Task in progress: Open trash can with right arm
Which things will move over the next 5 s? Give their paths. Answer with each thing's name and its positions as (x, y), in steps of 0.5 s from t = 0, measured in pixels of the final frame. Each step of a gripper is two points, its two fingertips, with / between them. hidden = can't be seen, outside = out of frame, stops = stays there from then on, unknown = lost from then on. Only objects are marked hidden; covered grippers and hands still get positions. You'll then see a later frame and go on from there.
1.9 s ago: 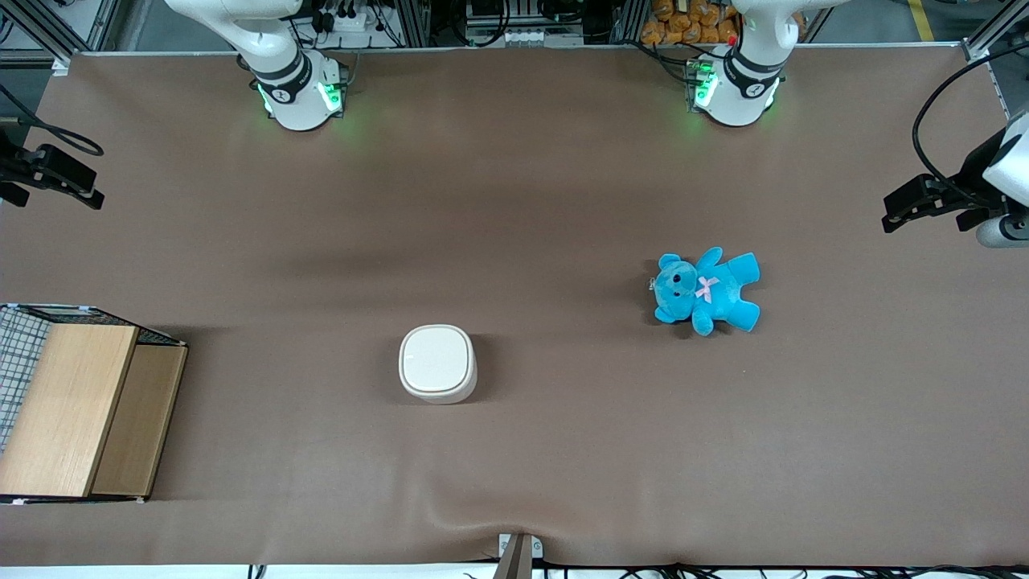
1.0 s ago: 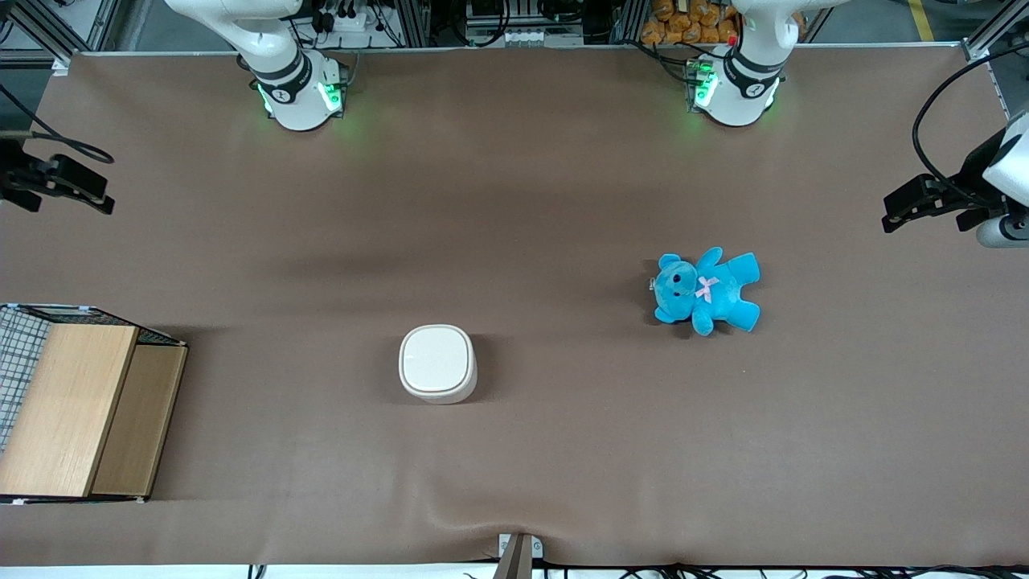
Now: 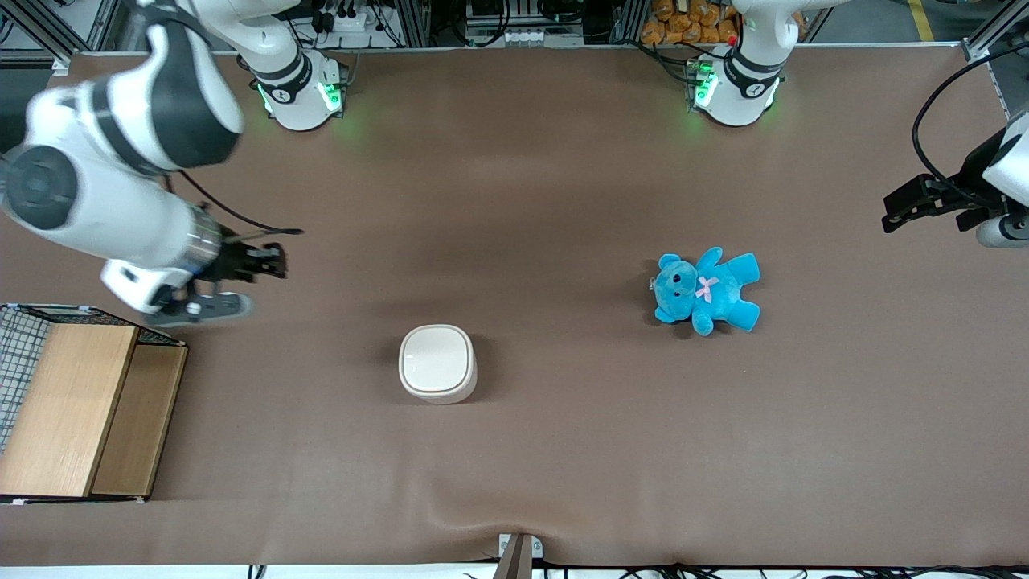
gripper: (253, 276)/(283, 272) (331, 304)/(339, 302) (388, 331)/(389, 331) (404, 358)/(405, 358) stops

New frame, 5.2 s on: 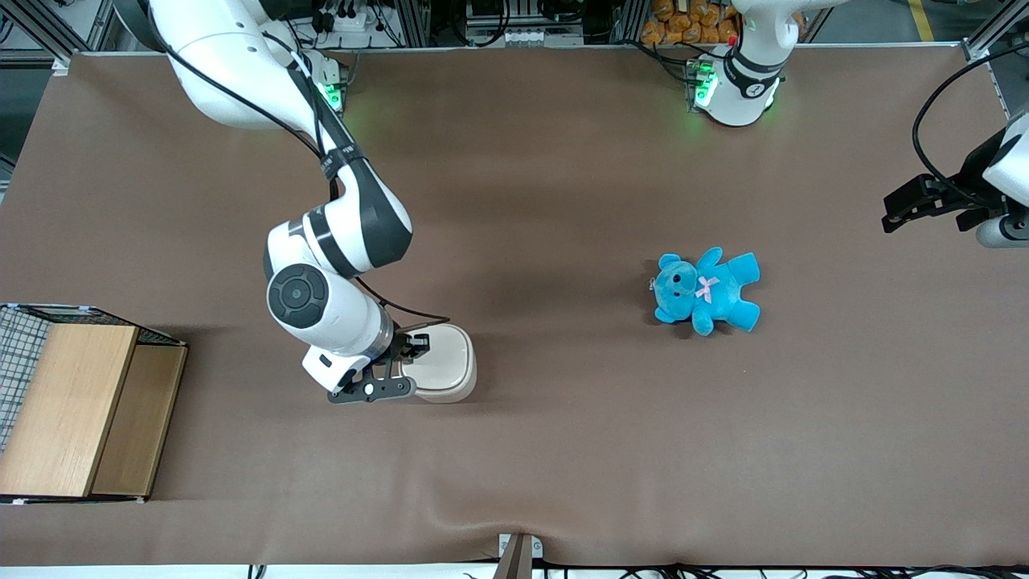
gripper: (409, 359)/(410, 358) (432, 342)/(433, 342) (469, 318)/(469, 318) (419, 295)/(448, 296) (327, 286)/(380, 289) (255, 296)/(308, 297) (191, 285)/(243, 284) (133, 242)/(194, 242) (103, 194)/(166, 196) (80, 200)/(147, 203) (49, 207)/(119, 207)

